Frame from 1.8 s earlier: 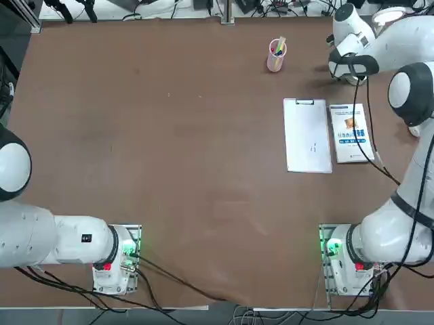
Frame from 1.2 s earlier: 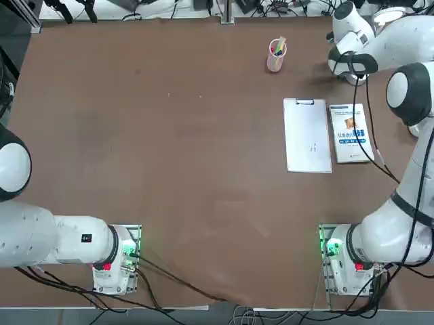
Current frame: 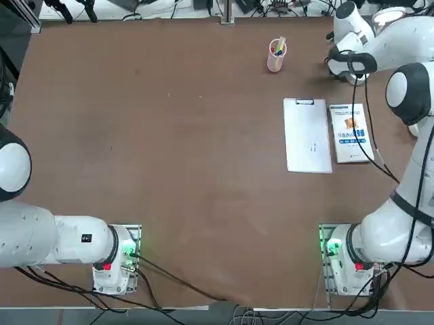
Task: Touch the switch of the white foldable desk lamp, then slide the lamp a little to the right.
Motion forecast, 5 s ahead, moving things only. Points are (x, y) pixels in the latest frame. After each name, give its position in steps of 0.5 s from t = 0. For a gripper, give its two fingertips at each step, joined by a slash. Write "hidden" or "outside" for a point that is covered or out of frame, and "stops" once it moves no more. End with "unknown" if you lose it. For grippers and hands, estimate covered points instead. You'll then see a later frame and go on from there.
right gripper: (340, 80)/(359, 76) (341, 79)/(359, 76) (341, 79)/(359, 77) (340, 79)/(359, 76) (337, 75)/(359, 72) (338, 68)/(359, 65) (340, 60)/(359, 56) (343, 54)/(360, 51) (345, 57)/(362, 53) (346, 60)/(363, 55) (348, 62)/(366, 57)

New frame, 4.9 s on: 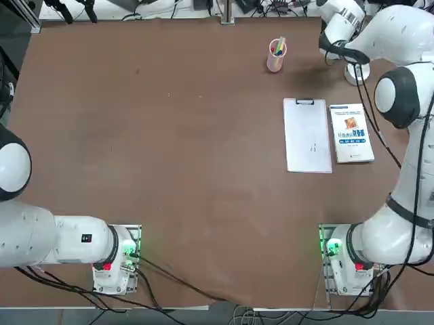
white foldable desk lamp: (372, 46) (372, 46) (372, 46) (372, 46) (372, 46) (373, 46) (375, 48) (378, 51) (385, 54) (389, 55) (392, 59)
right gripper: (348, 62)/(366, 56) (349, 63)/(367, 58) (350, 64)/(367, 60) (353, 64)/(365, 61) (355, 63)/(362, 61) (357, 62)/(362, 61) (359, 63)/(364, 61) (360, 64)/(366, 62) (373, 64)/(380, 63) (379, 64)/(387, 64) (381, 68)/(388, 68)

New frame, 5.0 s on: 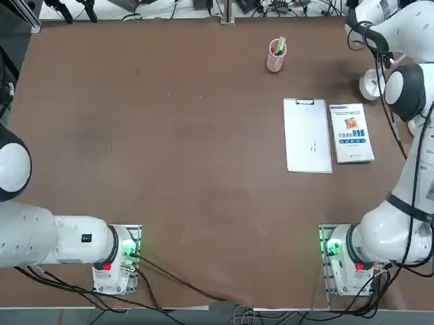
right gripper: (381, 68)/(388, 68) (378, 72)/(387, 71) (374, 72)/(387, 68) (371, 71)/(388, 65) (356, 55)/(375, 46) (353, 39)/(369, 26) (354, 43)/(369, 26) (359, 55)/(378, 41) (357, 52)/(379, 42) (356, 42)/(380, 35) (358, 31)/(382, 27)

